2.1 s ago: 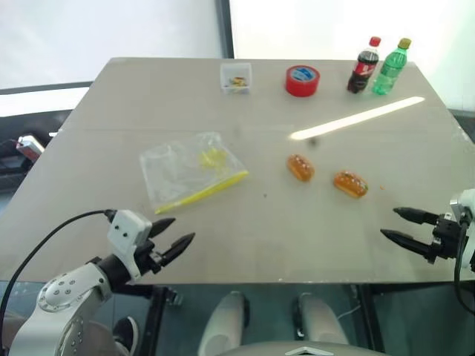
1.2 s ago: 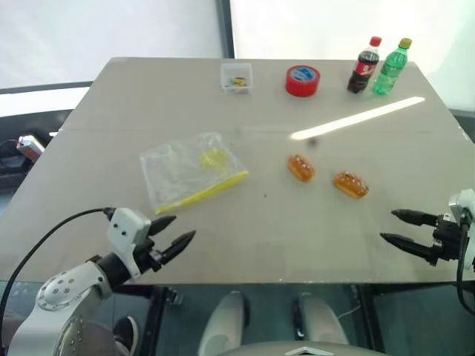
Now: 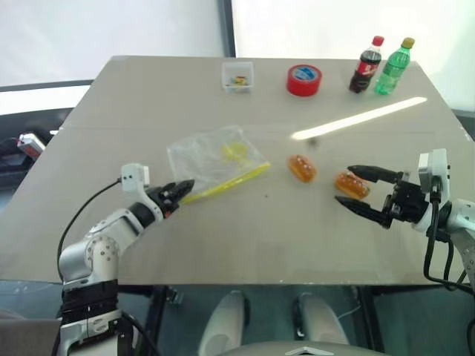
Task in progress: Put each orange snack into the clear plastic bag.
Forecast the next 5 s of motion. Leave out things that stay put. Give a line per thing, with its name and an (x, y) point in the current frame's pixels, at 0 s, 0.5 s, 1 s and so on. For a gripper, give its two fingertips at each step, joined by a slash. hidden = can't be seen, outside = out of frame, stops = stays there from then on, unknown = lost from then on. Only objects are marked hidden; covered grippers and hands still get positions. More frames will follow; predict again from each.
clear plastic bag with yellow zipper: (217, 162) (223, 162) (234, 165) (235, 164) (234, 153) (228, 143) (223, 144) (224, 146) (225, 148) (230, 146) (238, 147)
orange bun-shaped snack: (301, 168) (301, 168) hidden hidden hidden (293, 166) (292, 164) stops
orange bun-shaped snack: (350, 185) (350, 185) (350, 185) (350, 185) hidden hidden hidden hidden hidden hidden (341, 178)
left gripper: (183, 183)/(194, 180) (202, 186)/(206, 186) (211, 184)/(214, 185) (209, 179)/(213, 180) (198, 163)/(207, 166) (202, 165)/(210, 175) (199, 160)/(206, 170) (202, 164)/(207, 172) (205, 168)/(208, 175) (210, 168)/(211, 172) (218, 165)/(219, 167)
right gripper: (347, 168)/(335, 197) (326, 168)/(314, 195) (303, 168)/(297, 190) (284, 165)/(285, 179) (269, 155)/(272, 162) (260, 138)/(262, 144) (255, 136)/(256, 142) (258, 134)/(258, 146) (262, 133)/(260, 150) (266, 141)/(261, 154) (254, 154)/(250, 157)

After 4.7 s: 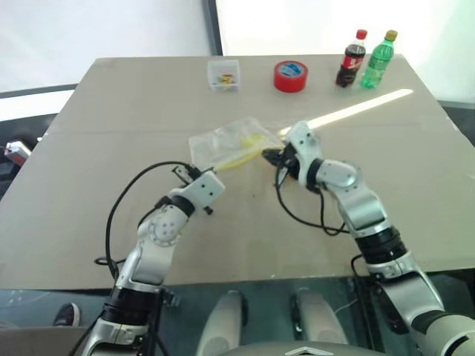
clear plastic bag with yellow zipper: (233, 145) (241, 148) (235, 145) (234, 142) (230, 141) (230, 141) (232, 140) (240, 143) (246, 146) (251, 148) (259, 151)
orange bun-shaped snack: (290, 164) (290, 164) hidden (290, 164) (290, 164) (291, 163) (282, 157) (268, 157) (258, 156) (254, 155) (252, 158)
left gripper: (212, 167)/(214, 169) (221, 163)/(223, 165) (219, 164)/(221, 166) (214, 161)/(216, 163) (209, 160)/(211, 162) (208, 159)/(211, 162) (210, 159)/(212, 161) (220, 156)/(222, 159) (233, 159)/(235, 162) (241, 163)/(242, 166) (239, 162)/(242, 165)
right gripper: (266, 151)/(261, 154) (246, 156)/(243, 159) (253, 132)/(248, 136) (295, 140)/(278, 160) (306, 153)/(284, 173) (303, 159)/(286, 170) (291, 155)/(279, 160) (275, 155)/(265, 159) (267, 155)/(258, 161) (265, 153)/(253, 161) (284, 153)/(267, 164)

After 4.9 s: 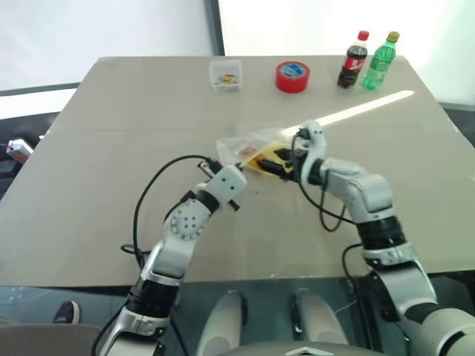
orange bun-shaped snack: (252, 158) (251, 158) (251, 158) (252, 158) (252, 158) (251, 158) (250, 157) (253, 147) stops
orange bun-shaped snack: hidden hidden (348, 179) (347, 176) (315, 171) (293, 166) (291, 162) (275, 142) (277, 144) (279, 148) (280, 147)
right gripper: (274, 151)/(257, 162) (326, 160)/(308, 172) (358, 174)/(339, 185) (356, 181)/(342, 188) (324, 177)/(314, 182) (302, 172)/(293, 178) (299, 168)/(290, 173) (285, 149)/(276, 156) (297, 152)/(284, 163) (311, 155)/(298, 172) (312, 153)/(306, 164)

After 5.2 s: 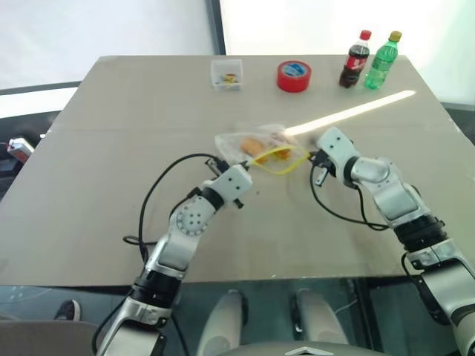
clear plastic bag with yellow zipper: (260, 149) (291, 140) (294, 143) (295, 144) (295, 144) (295, 145) (295, 144) (295, 144) (294, 144) stops
orange bun-shaped snack: (253, 148) (281, 147) (278, 156) stops
orange bun-shaped snack: (280, 147) (305, 142) (301, 156) stops
left gripper: (246, 161)/(249, 164) (255, 121)/(257, 126) (255, 123)/(257, 128) (260, 125)/(263, 130) (260, 126)/(263, 131) (261, 126)/(263, 131) (261, 125)/(263, 129) (262, 123)/(263, 129) (260, 126)/(262, 131) stops
right gripper: (310, 153)/(308, 157) (332, 108)/(330, 117) (306, 107)/(302, 136) (269, 109)/(270, 135) (264, 120)/(265, 132) (261, 126)/(262, 130) (263, 124)/(264, 129) (264, 123)/(266, 129) (270, 117)/(271, 137) (258, 117)/(261, 140) (256, 124)/(258, 136)

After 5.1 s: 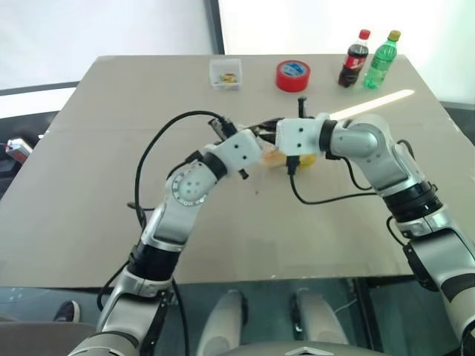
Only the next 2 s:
clear plastic bag with yellow zipper: (292, 145) (292, 145) (293, 146) (293, 142) (290, 123)
orange bun-shaped snack: (276, 157) (276, 157) (278, 156) (280, 152) (283, 136)
orange bun-shaped snack: (300, 156) (300, 156) (301, 156) (303, 151) (306, 133)
left gripper: (258, 126)/(260, 131) (258, 126)/(260, 131) (258, 128)/(260, 134) (256, 122)/(258, 128) (253, 97)/(255, 102)
right gripper: (256, 125)/(258, 134) (256, 128)/(258, 132) (285, 127)/(286, 132) (325, 119)/(325, 123) (329, 86)/(328, 91)

